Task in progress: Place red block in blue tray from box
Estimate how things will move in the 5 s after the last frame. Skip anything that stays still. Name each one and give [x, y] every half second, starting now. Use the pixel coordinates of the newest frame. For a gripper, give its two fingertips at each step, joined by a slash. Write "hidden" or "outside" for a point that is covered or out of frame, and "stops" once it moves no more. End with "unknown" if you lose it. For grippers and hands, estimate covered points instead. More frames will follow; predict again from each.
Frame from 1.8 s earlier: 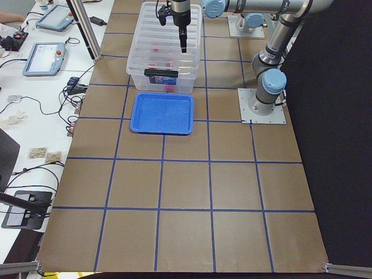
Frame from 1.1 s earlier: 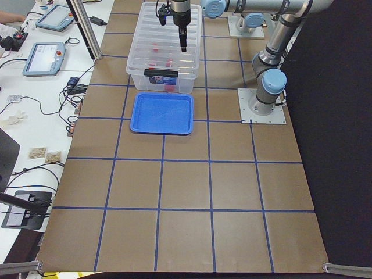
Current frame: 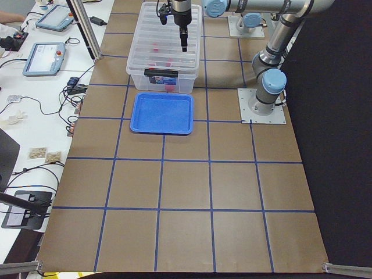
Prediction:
clear plastic box lid: [166, 35] [166, 34] [167, 29] [168, 24] [169, 20] [170, 16] [171, 12] stops
robot's left gripper: [185, 52]/[184, 40] [185, 52]/[184, 41] [185, 52]/[184, 41] [185, 53]/[184, 41] [183, 54]/[182, 42] [183, 55]/[182, 43] [182, 54]/[182, 43] [178, 53]/[178, 40] [175, 57]/[176, 45] [175, 66]/[177, 55] [176, 72]/[177, 63]
robot's right gripper: [170, 8]/[171, 0] [170, 7]/outside [171, 6]/outside [171, 2]/outside outside outside outside outside outside outside outside

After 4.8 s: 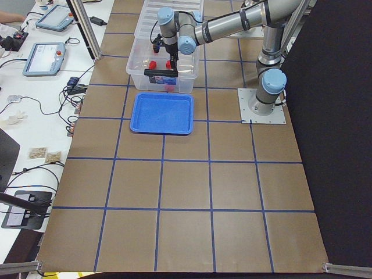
red block: hidden hidden hidden hidden hidden hidden hidden hidden hidden [153, 72] [156, 91]
robot's left gripper: [176, 71]/[177, 61] [175, 76]/[176, 66] [174, 79]/[174, 70] [174, 82]/[175, 72] [175, 82]/[176, 73] [176, 83]/[176, 76] [175, 80]/[175, 77] [169, 70]/[169, 67] [165, 55]/[165, 52] [160, 77]/[160, 73] [164, 104]/[164, 100]

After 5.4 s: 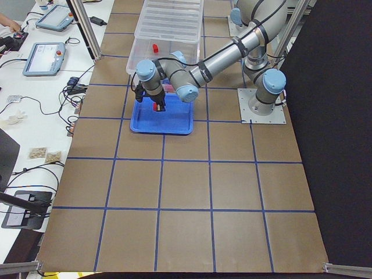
clear plastic box lid: [171, 12] [171, 12] [171, 12] [171, 13] [170, 16] [169, 20] [168, 24] [167, 29] [167, 34] stops
red block: [158, 107] [159, 111] [160, 114] stops
robot's left gripper: [165, 112]/[165, 109] [166, 117]/[166, 114] [166, 120]/[167, 111] [161, 117]/[163, 103] [161, 98]/[162, 83] [168, 73]/[170, 59] [175, 61]/[178, 48] [175, 60]/[178, 47] stops
robot's right gripper: outside outside outside outside outside outside [170, 1]/outside [169, 4]/outside [168, 6]/outside outside outside

